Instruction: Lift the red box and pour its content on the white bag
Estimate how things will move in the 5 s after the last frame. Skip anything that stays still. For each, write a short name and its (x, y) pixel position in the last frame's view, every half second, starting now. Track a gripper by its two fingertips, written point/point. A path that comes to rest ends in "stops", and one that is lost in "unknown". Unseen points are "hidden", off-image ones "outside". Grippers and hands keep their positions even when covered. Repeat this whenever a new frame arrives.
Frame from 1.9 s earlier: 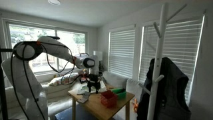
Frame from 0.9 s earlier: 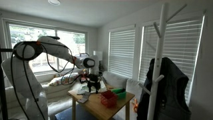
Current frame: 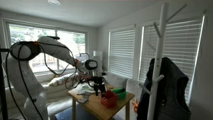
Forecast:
red plastic box: (109, 99) (109, 99) (109, 99) (109, 99) (108, 99) (108, 99) (108, 98) (107, 89) (106, 83) (105, 80) (103, 79)
gripper: (103, 97)/(98, 96) (103, 97)/(98, 96) (108, 92)/(103, 89) (112, 96)/(106, 92) (114, 101)/(108, 97) (114, 103)/(111, 101) (112, 102)/(112, 102) (111, 92)/(111, 92) (110, 77)/(110, 77) (109, 77)/(109, 77) (106, 73)/(106, 73)

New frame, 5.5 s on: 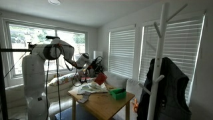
red plastic box: (101, 79) (100, 79) (98, 78) (100, 78) (101, 76) (101, 76) (101, 74) (97, 74) (92, 77) (90, 81) (93, 86)
gripper: (105, 74)/(104, 74) (104, 75)/(104, 75) (101, 73)/(100, 74) (103, 73)/(103, 73) (103, 72)/(103, 72) (103, 72)/(103, 72) (105, 70)/(104, 71) (103, 67)/(102, 67) (97, 77)/(96, 77) (97, 77)/(97, 77) (100, 86)/(100, 86)

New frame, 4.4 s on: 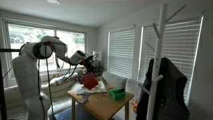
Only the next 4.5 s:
red plastic box: (90, 80) (93, 85) (96, 89) (99, 90) (104, 91) (106, 92) (106, 95) (108, 100) (109, 103) (109, 103)
gripper: (97, 77)/(96, 77) (100, 84)/(100, 84) (101, 88)/(101, 88) (104, 88)/(103, 88) (107, 93)/(106, 93) (111, 92)/(110, 92) (108, 95)/(108, 95) (112, 104)/(112, 103) (114, 107)/(112, 106) (122, 90)/(116, 87)

